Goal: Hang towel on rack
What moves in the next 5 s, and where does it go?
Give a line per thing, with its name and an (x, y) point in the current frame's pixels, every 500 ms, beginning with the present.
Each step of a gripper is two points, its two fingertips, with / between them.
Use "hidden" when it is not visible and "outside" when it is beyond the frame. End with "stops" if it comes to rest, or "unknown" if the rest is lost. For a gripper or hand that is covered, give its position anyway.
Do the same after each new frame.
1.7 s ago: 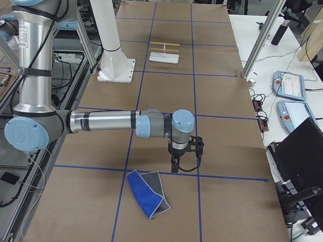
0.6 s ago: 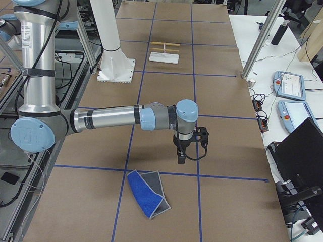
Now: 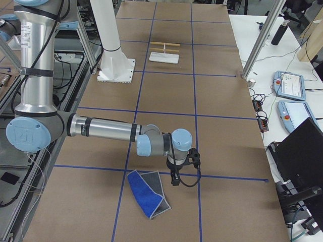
blue and grey towel: (149, 193) (149, 193) (149, 193) (168, 181) (187, 169) (199, 140) (207, 104) (201, 85) (194, 67) (189, 54) (185, 51)
robot's left gripper: outside outside outside outside outside outside outside/(189, 2) (197, 0)/(195, 4) (200, 18)/(203, 19) (198, 31)/(204, 31) (193, 39)/(201, 39)
robot's right gripper: (170, 166)/(173, 182) (161, 185)/(165, 203) (159, 192)/(161, 204) (166, 196)/(166, 197) (193, 169)/(193, 170) (213, 126)/(213, 126) (214, 95)/(214, 96) (205, 72)/(205, 72) (197, 56)/(197, 56) (190, 45)/(190, 45) (185, 41)/(186, 41)

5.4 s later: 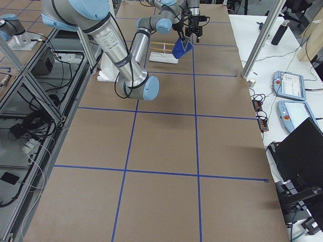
blue and grey towel: (182, 48) (181, 48) (182, 51) (187, 56) (181, 53) (174, 49) (170, 47) (171, 47) stops
robot's left gripper: (189, 44)/(197, 44) (187, 48)/(193, 48) (190, 49)/(190, 49) (190, 47)/(190, 47) (186, 43)/(186, 43) (176, 39)/(176, 39) (172, 37)/(172, 37) (172, 36)/(172, 36) (173, 37)/(174, 37) (177, 34)/(180, 35) (189, 25)/(190, 28)
robot's right gripper: (183, 40)/(183, 41) (183, 40)/(183, 40) (182, 41)/(183, 41) (178, 43)/(182, 50) (186, 51)/(190, 61) (200, 71)/(204, 80) (210, 84)/(215, 93) (216, 93)/(223, 103) (222, 104)/(231, 115) (224, 112)/(233, 124) (218, 134)/(225, 149)

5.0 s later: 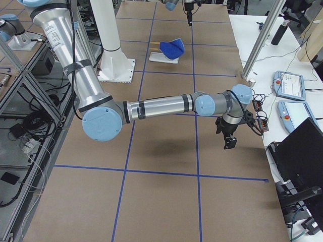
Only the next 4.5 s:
robot's left gripper: (189, 25)/(190, 28) (195, 11)/(194, 16) outside/(192, 3) outside outside stops
robot's right gripper: (218, 134)/(225, 149) (201, 157)/(206, 174) (192, 162)/(196, 180) (193, 161)/(197, 178) (193, 160)/(197, 177) (194, 160)/(198, 177) (193, 160)/(197, 177) (193, 159)/(197, 177) (192, 160)/(196, 177) (191, 160)/(195, 178)

